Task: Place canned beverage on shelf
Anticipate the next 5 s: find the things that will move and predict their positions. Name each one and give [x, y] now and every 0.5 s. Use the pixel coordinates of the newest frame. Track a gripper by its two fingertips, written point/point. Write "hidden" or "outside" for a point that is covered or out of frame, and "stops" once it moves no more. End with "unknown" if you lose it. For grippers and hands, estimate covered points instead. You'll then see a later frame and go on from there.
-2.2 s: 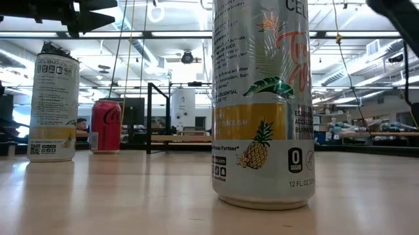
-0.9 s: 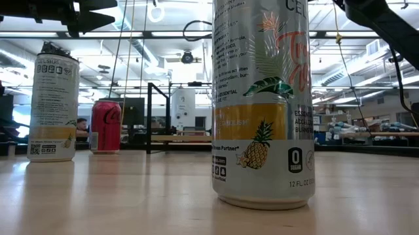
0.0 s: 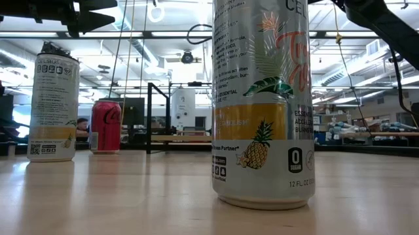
robot's right gripper: [244, 86]/[249, 90] [242, 89]/[247, 93] [240, 89]/[245, 93] [240, 89]/[246, 93] [242, 78]/[249, 82] [242, 57]/[252, 67] [236, 51]/[248, 62] [268, 56]/[280, 61] [272, 82]/[286, 87] [268, 96]/[282, 99] [266, 97]/[281, 100]

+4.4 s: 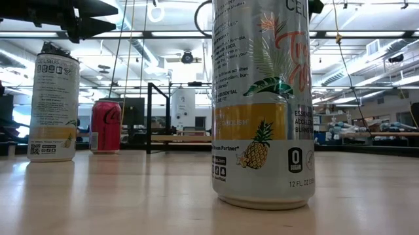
white Celsius Tropical Vibe can: [263, 95] [263, 95] [263, 95] [263, 95] [263, 95] [263, 95] [263, 95] [268, 94] [272, 93] [269, 92] [246, 86]
robot's left gripper: [117, 26]/[119, 12] [117, 26]/[119, 12] [117, 26]/[119, 12] [117, 27]/[119, 13] [117, 31]/[119, 16] [119, 35]/[122, 20] stops
robot's right gripper: [268, 96]/[282, 100] [266, 97]/[281, 100] [261, 69]/[274, 82] [253, 12]/[249, 45] outside/[224, 15] outside outside outside outside outside outside/[201, 8]

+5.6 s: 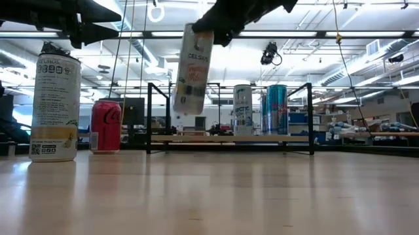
white Celsius Tropical Vibe can: [193, 69] [204, 61] [214, 73] [214, 100] [215, 107] [216, 109] stops
robot's right gripper: [194, 29]/[192, 42] [202, 34]/[207, 41] [209, 48]/[214, 56] [207, 74]/[212, 81] [206, 83]/[212, 89] [207, 83]/[213, 89] [208, 83]/[214, 89] [205, 80]/[211, 86] [204, 68]/[209, 74] [214, 23]/[216, 35] [229, 9]/[229, 24]

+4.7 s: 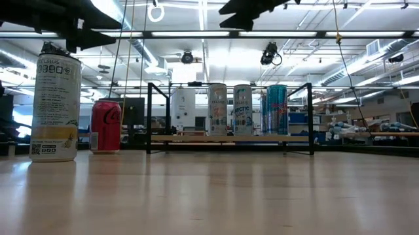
red Coca-Cola can: [105, 127] [105, 127] [105, 127] [105, 127] [105, 127] [107, 127] [109, 127] [113, 121] [117, 110] [120, 88] [129, 78]
robot's left gripper: [117, 40]/[122, 27] [118, 37]/[121, 19] [110, 62]/[127, 48] [110, 82]/[130, 72] [97, 97]/[121, 92] [99, 110]/[123, 108] [100, 110]/[122, 108] [105, 110]/[122, 108] [112, 94]/[128, 90] [122, 69]/[136, 62] [124, 55]/[137, 46]
robot's right gripper: [220, 12]/[220, 26] [233, 14]/[232, 29] [233, 14]/[232, 29] [236, 18]/[235, 34] [238, 20]/[235, 34] [238, 20]/[236, 34] [241, 23]/[239, 37] stops

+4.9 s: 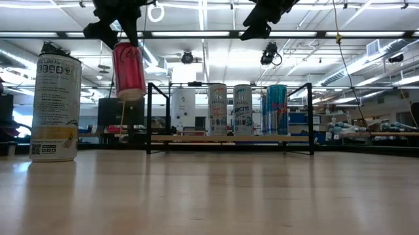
red Coca-Cola can: [129, 71] [130, 108] [137, 123] [140, 124] [142, 124] [142, 124] [141, 124] [137, 124] [129, 125] [125, 125] [122, 125]
robot's left gripper: [124, 56]/[137, 46] [126, 85]/[140, 80] [137, 103]/[151, 99] [137, 103]/[150, 98] [138, 103]/[152, 96] [138, 103]/[153, 96] [139, 103]/[151, 97] [136, 103]/[147, 97] [132, 102]/[142, 97] [126, 104]/[135, 98] [125, 104]/[135, 99]

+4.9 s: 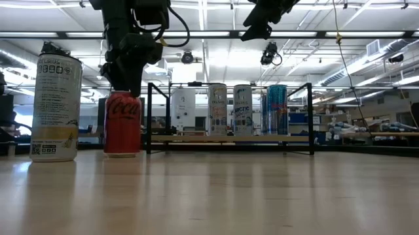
red Coca-Cola can: [122, 125] [119, 124] [123, 124] [124, 124] [126, 124] [125, 124] [119, 123] [116, 123] [115, 123] [115, 123] [128, 93]
robot's left gripper: [125, 104]/[134, 99] [125, 104]/[132, 97] [131, 104]/[137, 96] [130, 104]/[138, 96] [133, 103]/[142, 95] [129, 103]/[138, 93] [121, 104]/[128, 94] [113, 110]/[118, 100] [114, 108]/[118, 99] [114, 106]/[118, 98] [127, 78]/[131, 67]

